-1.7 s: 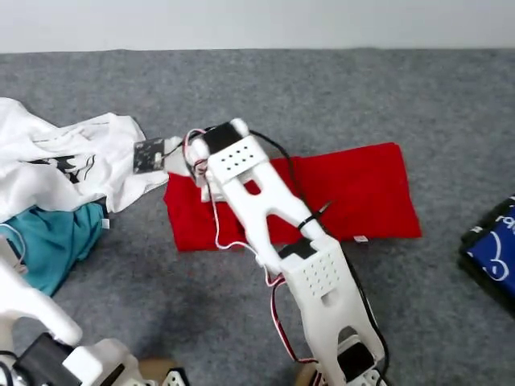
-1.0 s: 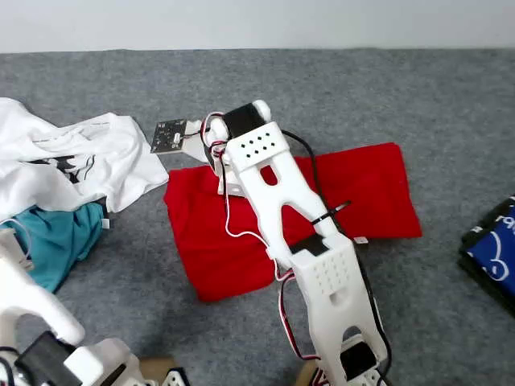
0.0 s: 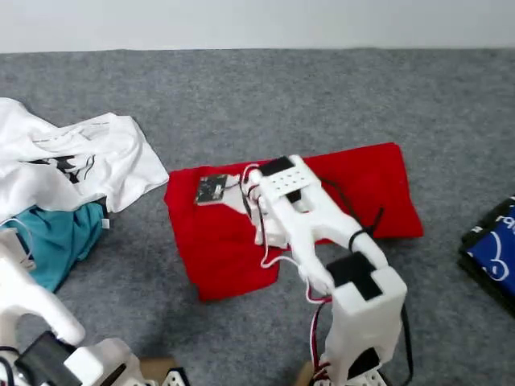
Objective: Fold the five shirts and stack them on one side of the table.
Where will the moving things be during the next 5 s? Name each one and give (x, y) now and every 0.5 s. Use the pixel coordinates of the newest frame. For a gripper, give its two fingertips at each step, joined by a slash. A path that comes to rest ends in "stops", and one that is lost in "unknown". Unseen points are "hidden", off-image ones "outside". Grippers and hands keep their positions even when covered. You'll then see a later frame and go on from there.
right gripper: (291, 234)/(289, 221) (281, 229)/(280, 220) (265, 226)/(264, 213) (243, 229)/(243, 210) (220, 243)/(219, 224) (204, 236)/(203, 226) (195, 245)/(194, 236) (206, 241)/(207, 223) (248, 217)/(253, 199) (273, 210)/(282, 193) (299, 203)/(311, 188)

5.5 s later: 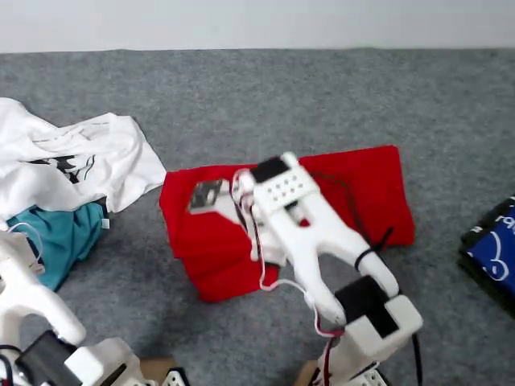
right gripper: (282, 253)/(286, 234) (278, 281)/(279, 262) (273, 273)/(272, 263) (270, 253)/(269, 246) (265, 247)/(264, 237) (258, 256)/(257, 243) (251, 265)/(250, 248) (246, 277)/(244, 263) (241, 289)/(237, 279) (239, 271)/(236, 263) (237, 249)/(235, 235)

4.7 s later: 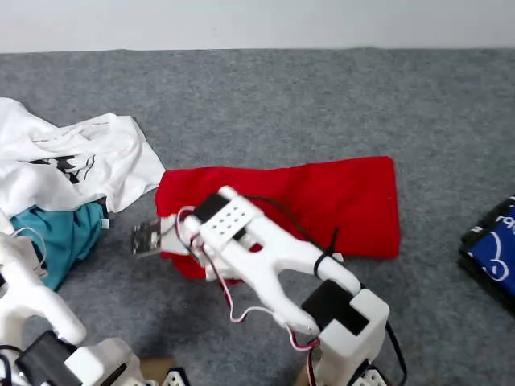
right gripper: (238, 265)/(236, 257) (237, 238)/(235, 221) (239, 270)/(235, 252) (241, 296)/(235, 277) (239, 298)/(231, 281) (237, 301)/(228, 285) (235, 298)/(229, 288) (232, 281)/(228, 274) (226, 243)/(224, 236) (220, 206)/(219, 199) (228, 199)/(227, 192)

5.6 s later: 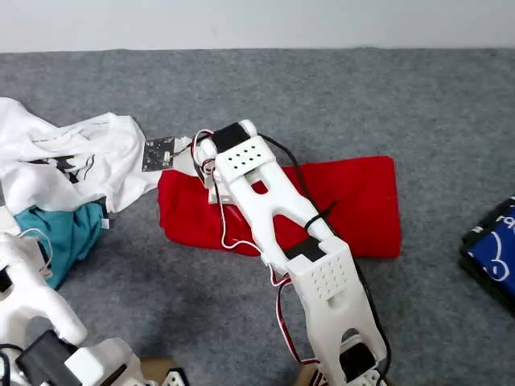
left gripper: (28, 261)/(37, 265) (31, 259)/(40, 262) (31, 259)/(40, 262) (31, 259)/(40, 262) (31, 259)/(40, 262) (31, 259)/(40, 262) (31, 259)/(40, 262) (34, 252)/(43, 255) (53, 213)/(63, 216) (111, 193)/(120, 196) (123, 190)/(132, 193)
right gripper: (237, 191)/(237, 183) (239, 197)/(240, 180) (235, 224)/(237, 205) (238, 244)/(240, 229) (252, 245)/(253, 236) (265, 227)/(267, 218) (271, 210)/(273, 200) (269, 197)/(273, 181) (288, 187)/(298, 173) (318, 218)/(332, 209) (347, 228)/(359, 222)

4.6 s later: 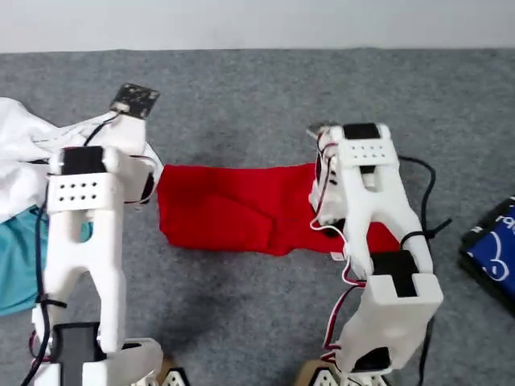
left gripper: (122, 190)/(132, 193) (123, 190)/(132, 193) (129, 192)/(139, 195) (160, 200)/(169, 204) (190, 209)/(199, 214) (202, 214)/(211, 219) (195, 202)/(204, 207) (167, 179)/(176, 184) (100, 184)/(110, 188) (25, 197)/(34, 199) (10, 199)/(19, 201)
right gripper: (324, 228)/(338, 220) (353, 228)/(364, 223) (377, 228)/(386, 226) (385, 227)/(394, 227) (392, 227)/(401, 227) (398, 225)/(407, 225) (399, 224)/(408, 224) (399, 224)/(408, 224) (384, 214)/(396, 213) (366, 201)/(381, 200) (358, 201)/(377, 198)

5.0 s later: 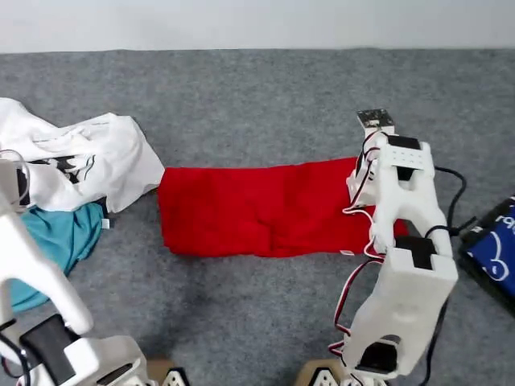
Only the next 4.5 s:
red shirt: (283, 208) (283, 208) (283, 207) (310, 209) (336, 210) (316, 208) (295, 207) (274, 205) stops
left gripper: (10, 199)/(19, 201) (10, 199)/(19, 201) (10, 199)/(19, 201) (12, 202)/(21, 204) (14, 205)/(23, 207) (17, 211)/(27, 213) (21, 218)/(31, 220) (25, 224)/(35, 226) (34, 240)/(43, 241) (38, 249)/(47, 251)
right gripper: (358, 201)/(377, 198) (366, 195)/(385, 192) (373, 192)/(382, 191) (394, 197)/(403, 197) (415, 203)/(423, 204) (360, 199)/(367, 198) (304, 195)/(311, 191) (249, 191)/(254, 185) (229, 191)/(235, 184) (216, 180)/(229, 165)

